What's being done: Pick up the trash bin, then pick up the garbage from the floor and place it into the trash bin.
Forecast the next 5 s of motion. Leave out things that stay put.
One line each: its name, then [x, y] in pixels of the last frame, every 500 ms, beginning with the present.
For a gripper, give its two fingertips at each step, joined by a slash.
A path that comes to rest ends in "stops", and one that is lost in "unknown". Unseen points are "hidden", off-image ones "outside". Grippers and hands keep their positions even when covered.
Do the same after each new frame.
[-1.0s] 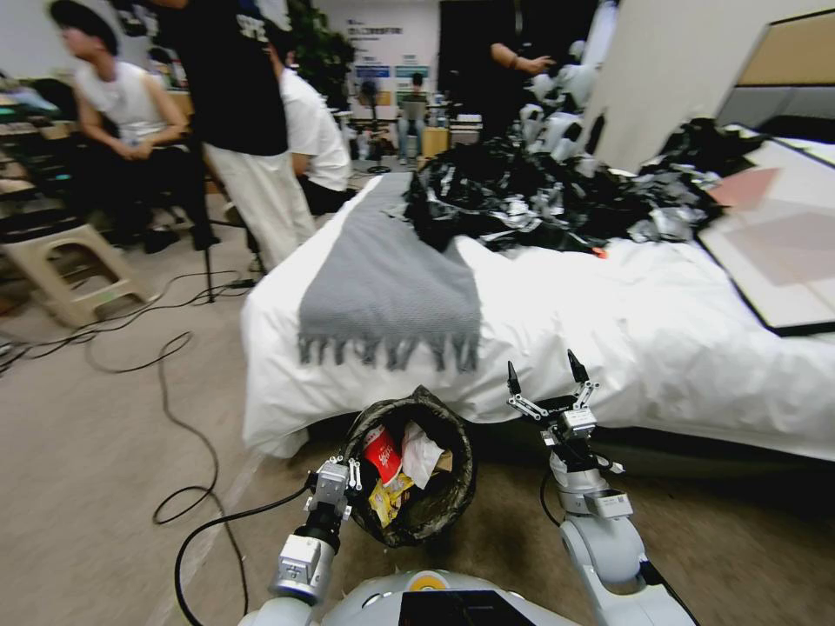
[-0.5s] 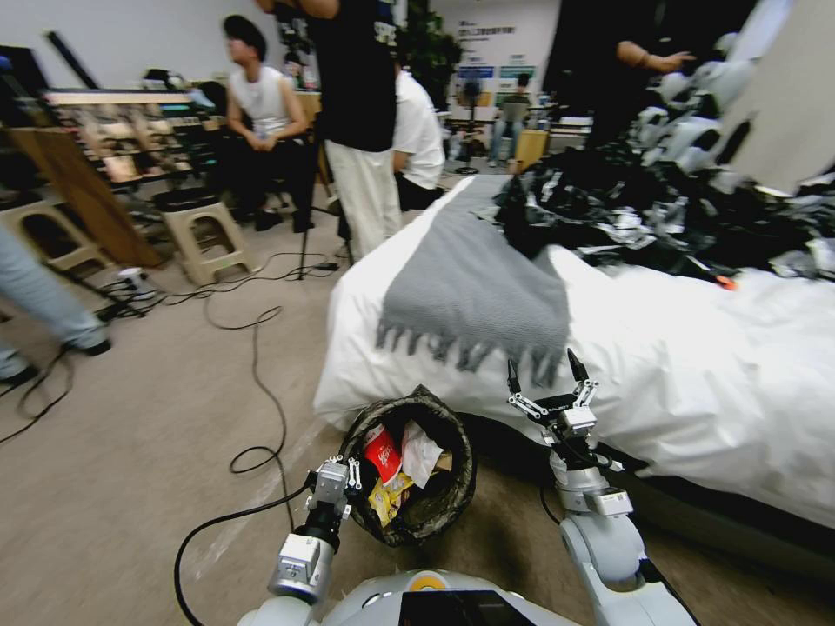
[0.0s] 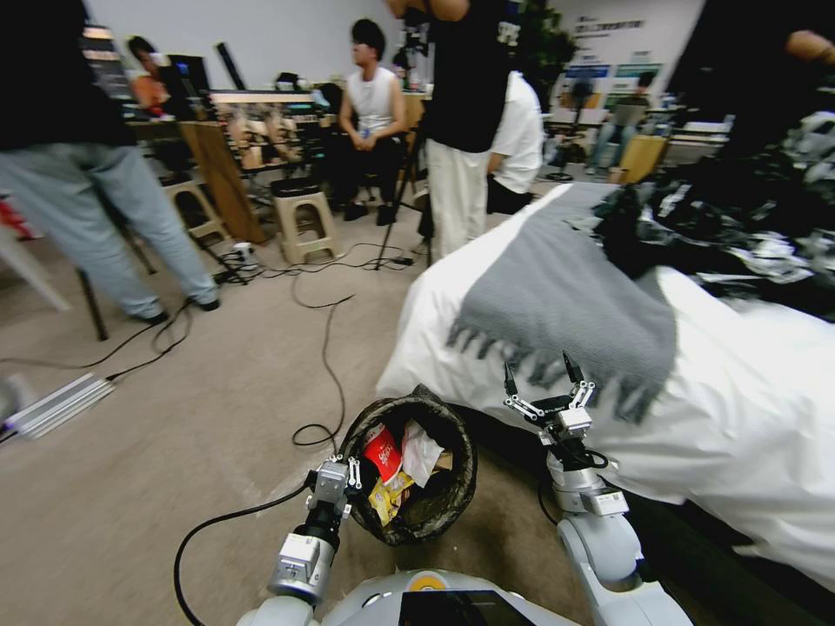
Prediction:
trash bin with black liner: [408, 468] [408, 467] [407, 465] [408, 465] [410, 465] [401, 465] [384, 465] [367, 466] [363, 471] [360, 477] [378, 477]
robot's left gripper: [357, 435]/[357, 435] [357, 434]/[358, 434] [356, 433]/[356, 433] [356, 433]/[357, 433] [359, 434]/[360, 434] [349, 430]/[349, 431] [319, 434]/[320, 434] [318, 455]/[319, 455] [320, 474]/[321, 474] [318, 477]/[323, 476] [311, 459]/[339, 454]
robot's right gripper: [561, 353]/[505, 365] [558, 354]/[503, 367] [559, 354]/[503, 367] [558, 355]/[502, 368] [551, 356]/[496, 370] [550, 360]/[495, 374] [550, 361]/[495, 376] [552, 362]/[496, 376] [545, 367]/[490, 382] [542, 369]/[488, 385] [534, 373]/[480, 391]

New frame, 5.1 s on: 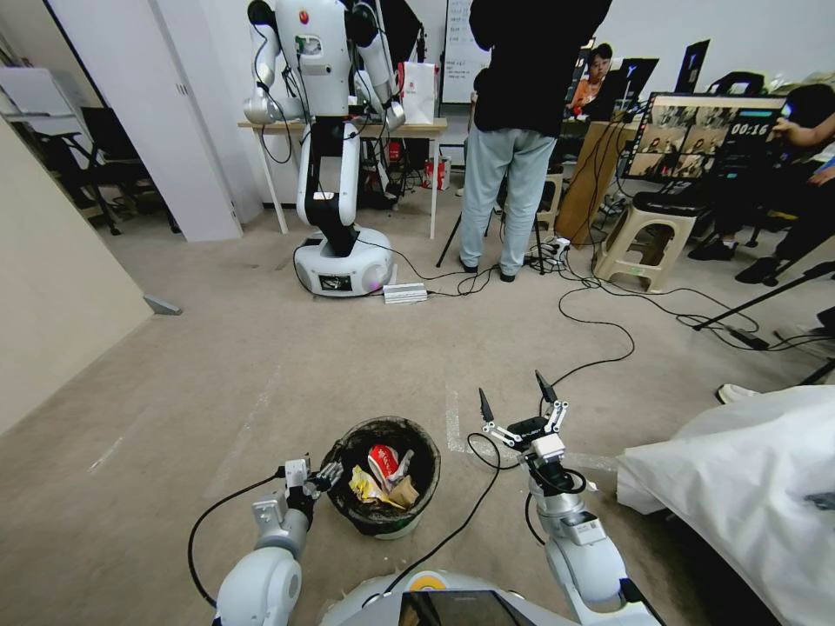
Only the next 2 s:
robot's left gripper: [308, 457]/[341, 452] [303, 452]/[344, 445] [290, 428]/[337, 425] [290, 407]/[344, 412] [291, 404]/[346, 411]
robot's right gripper: [533, 373]/[479, 392] [526, 376]/[473, 396] [535, 379]/[481, 394] [546, 390]/[492, 398] [548, 390]/[493, 398]

